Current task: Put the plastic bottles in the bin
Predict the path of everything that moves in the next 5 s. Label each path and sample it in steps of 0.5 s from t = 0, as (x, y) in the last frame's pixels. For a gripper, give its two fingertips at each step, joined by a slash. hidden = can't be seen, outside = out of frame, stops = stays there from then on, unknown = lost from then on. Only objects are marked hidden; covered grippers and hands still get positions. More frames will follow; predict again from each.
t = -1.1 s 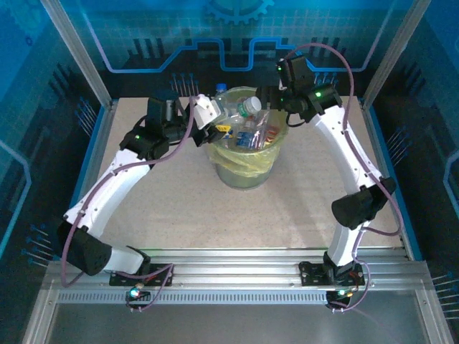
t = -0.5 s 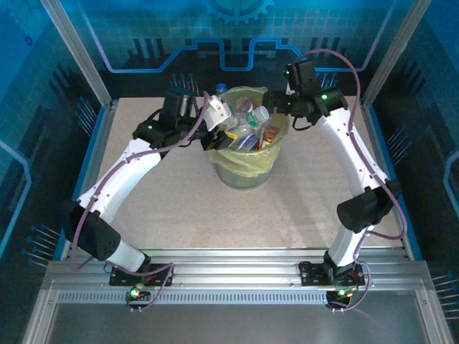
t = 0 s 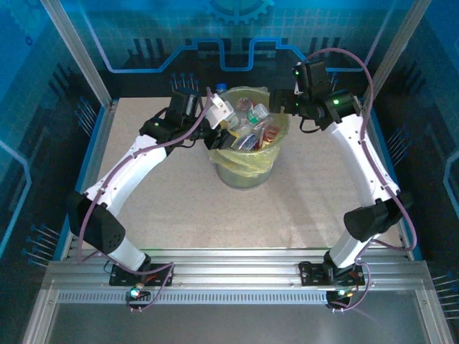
clear bottle with white cap and green band: (242, 125) (240, 119) (239, 118) (238, 117) (239, 117) (237, 120) (237, 123) (237, 125) stops
robot's left gripper: (228, 124)/(236, 136) (226, 120)/(236, 131) (225, 120)/(235, 130) (225, 120)/(235, 130) (225, 120)/(235, 130) (223, 119)/(238, 135) (226, 119)/(240, 138) (236, 113)/(244, 122) (236, 115)/(246, 124) (205, 103)/(228, 119) (140, 152)/(170, 150)
robot's right gripper: (276, 102)/(306, 103) (267, 102)/(295, 103) (264, 104)/(292, 105) (260, 103)/(287, 106) (260, 106)/(287, 111) (265, 115)/(293, 119) (266, 113)/(293, 116) (280, 102)/(310, 106) (290, 112)/(321, 116) (313, 133)/(345, 138) (319, 158)/(349, 160)

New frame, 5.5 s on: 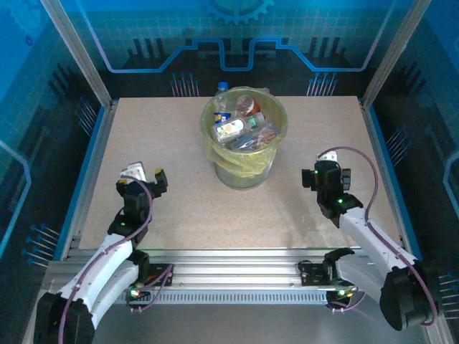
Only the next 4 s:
robot's left gripper: (129, 177)/(156, 170) (136, 173)/(162, 169) (144, 166)/(169, 164) (148, 163)/(172, 162) (150, 159)/(173, 159) (150, 159)/(173, 159) (150, 159)/(173, 159) (150, 159)/(173, 159) (152, 161)/(176, 162)
robot's right gripper: (312, 170)/(339, 170) (310, 168)/(337, 168) (311, 164)/(339, 165) (309, 163)/(336, 164) (301, 163)/(327, 161) (294, 166)/(318, 161) (296, 161)/(319, 157) stops

